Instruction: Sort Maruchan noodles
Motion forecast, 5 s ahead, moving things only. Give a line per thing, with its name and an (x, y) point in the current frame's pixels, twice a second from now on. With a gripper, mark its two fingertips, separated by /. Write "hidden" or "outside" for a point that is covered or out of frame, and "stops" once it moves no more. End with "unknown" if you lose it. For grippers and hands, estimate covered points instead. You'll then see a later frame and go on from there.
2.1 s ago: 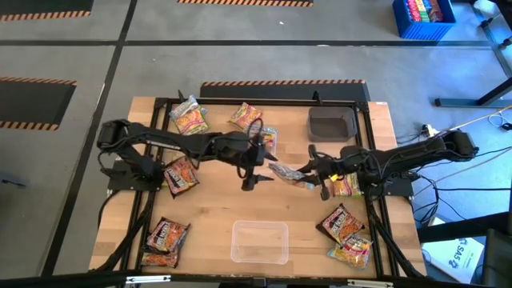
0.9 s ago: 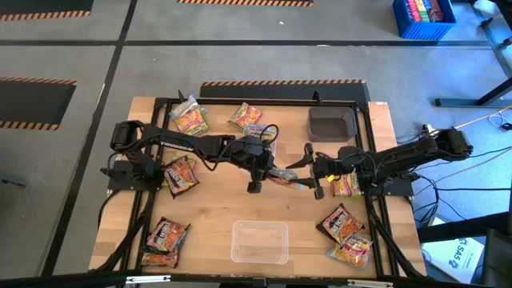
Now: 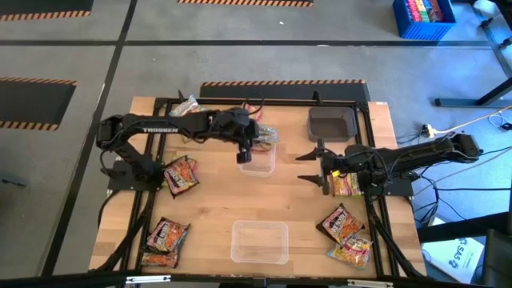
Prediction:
noodle packet in clear bag: (261, 134) (260, 134) (262, 133) (265, 133) (269, 133) stops
clear plastic container: (258, 154) (258, 154) (261, 153) (264, 153) (269, 153) (273, 152) (274, 152) (272, 152) stops
robot's left gripper: (260, 139)/(260, 141) (262, 139)/(262, 140) (265, 137)/(265, 138) (266, 138)/(266, 139) (266, 138)/(266, 139) (271, 136)/(271, 137) (270, 135)/(270, 136) (270, 135)/(270, 136) (271, 138)/(271, 139) (270, 140)/(270, 141) (269, 140)/(269, 143)
robot's right gripper: (297, 176)/(296, 161) (297, 176)/(296, 161) (297, 177)/(296, 162) (297, 177)/(296, 162) (297, 177)/(296, 161) (293, 173)/(294, 158) (294, 157)/(300, 144) (288, 160)/(293, 149) stops

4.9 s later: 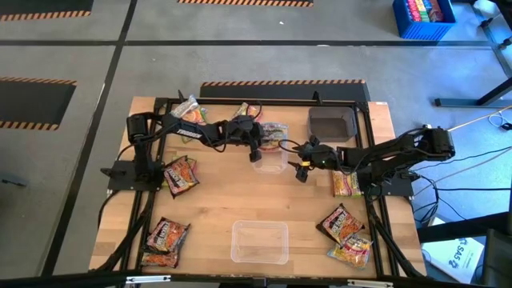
yellow-green noodle packet: (192, 128) (192, 128) (192, 128) (192, 128) (192, 128) (197, 138) (197, 138) (198, 138) (198, 138) stops
robot's left gripper: (269, 140)/(269, 141) (267, 133)/(268, 140) (238, 126)/(240, 135) (207, 111)/(213, 117) (185, 106)/(192, 109) (202, 124)/(207, 127) (193, 112)/(199, 116) (191, 113)/(199, 120) (189, 113)/(196, 119) (193, 115)/(195, 118) (195, 117)/(195, 117)

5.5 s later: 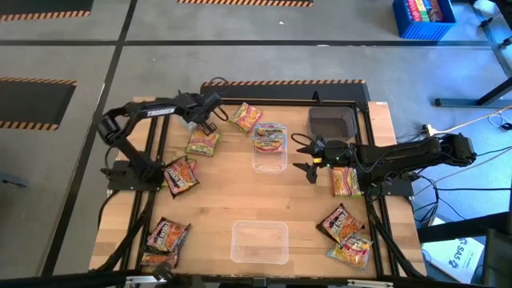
noodle packet in clear bag: (190, 118) (215, 134) (240, 149) (255, 154) (263, 152) (267, 153) (267, 154) (267, 153) (271, 144) stops
robot's left gripper: (202, 117)/(202, 117) (219, 130)/(219, 130) (235, 154)/(235, 154) (249, 161)/(249, 161) (251, 160)/(251, 160) (253, 161)/(253, 161) (254, 161)/(254, 161) (249, 144)/(247, 151) (236, 142)/(236, 148) (239, 147)/(239, 153) (239, 147)/(240, 153)
robot's right gripper: (292, 164)/(296, 152) (292, 167)/(295, 155) (290, 168)/(292, 156) (288, 168)/(287, 155) (281, 164)/(278, 149) (274, 167)/(269, 150) (272, 164)/(270, 158) (270, 160)/(269, 155) (279, 153)/(280, 148) (281, 147)/(282, 143) (279, 152)/(280, 147)

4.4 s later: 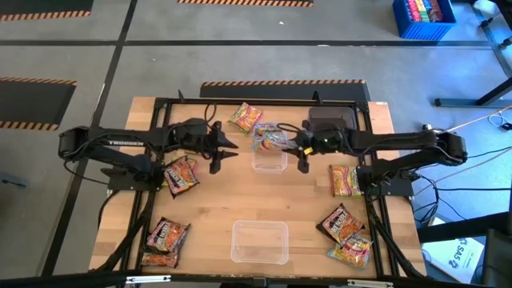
noodle packet in clear bag: (273, 139) (271, 142) (270, 147) (270, 152) (268, 150) (271, 153) (272, 154) (272, 154) (272, 153) stops
robot's left gripper: (238, 148)/(238, 154) (239, 147)/(239, 153) (240, 146)/(240, 152) (240, 146)/(240, 152) (240, 146)/(240, 152) (240, 150)/(240, 156) (247, 157)/(247, 163) (251, 158)/(251, 164) (251, 157)/(251, 163) (258, 159)/(258, 165) (260, 146)/(261, 151)
robot's right gripper: (283, 150)/(283, 145) (279, 151)/(280, 147) (279, 155)/(280, 150) (278, 157)/(279, 151) (279, 154)/(282, 143) (296, 174)/(297, 161) (294, 174)/(296, 161) (280, 164)/(282, 152) (279, 144)/(284, 133) stops

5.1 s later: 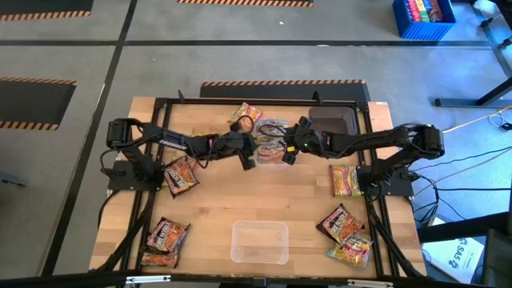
black and orange noodle packet: (340, 225) (340, 225) (340, 225) (340, 225) (340, 225) (340, 225) (340, 225) (340, 225) (334, 219) (327, 214) (327, 214)
robot's left gripper: (258, 139)/(260, 145) (258, 139)/(260, 145) (256, 141)/(257, 147) (255, 143)/(257, 149) (260, 151)/(261, 158) (262, 158)/(263, 164) (262, 163)/(262, 170) (260, 171)/(260, 177) (258, 178)/(257, 184) stops
robot's right gripper: (279, 141)/(284, 131) (278, 141)/(283, 129) (268, 154)/(270, 141) (266, 146)/(270, 134) (279, 164)/(282, 151) (311, 205)/(313, 192) (325, 229)/(328, 218) (342, 256)/(348, 247) (332, 240)/(338, 230) (346, 240)/(353, 230) (351, 243)/(356, 234)

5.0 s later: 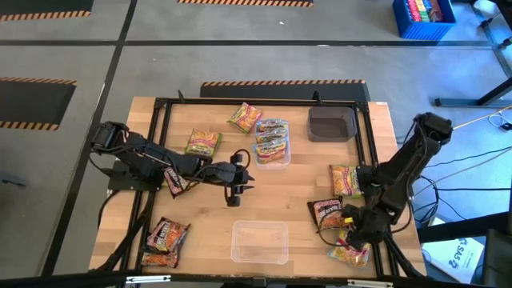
noodle packet in clear bag: (350, 250) (350, 250) (350, 250) (347, 248) (340, 244) (334, 241) (310, 204) (287, 168) (273, 152) stops
robot's left gripper: (255, 181)/(254, 187) (255, 181)/(255, 187) (255, 180)/(255, 187) (255, 180)/(255, 186) (255, 180)/(255, 186) (255, 180)/(255, 186) (254, 182)/(254, 188) (245, 181)/(244, 188) (242, 179)/(241, 186) stops
robot's right gripper: (350, 243)/(355, 235) (350, 242)/(356, 235) (350, 243)/(356, 236) (343, 237)/(347, 231) (342, 234)/(342, 234) (332, 233)/(332, 233) (305, 201)/(305, 201) (291, 155)/(291, 155) (279, 146)/(279, 146) (277, 146)/(277, 146) (275, 143)/(275, 143)

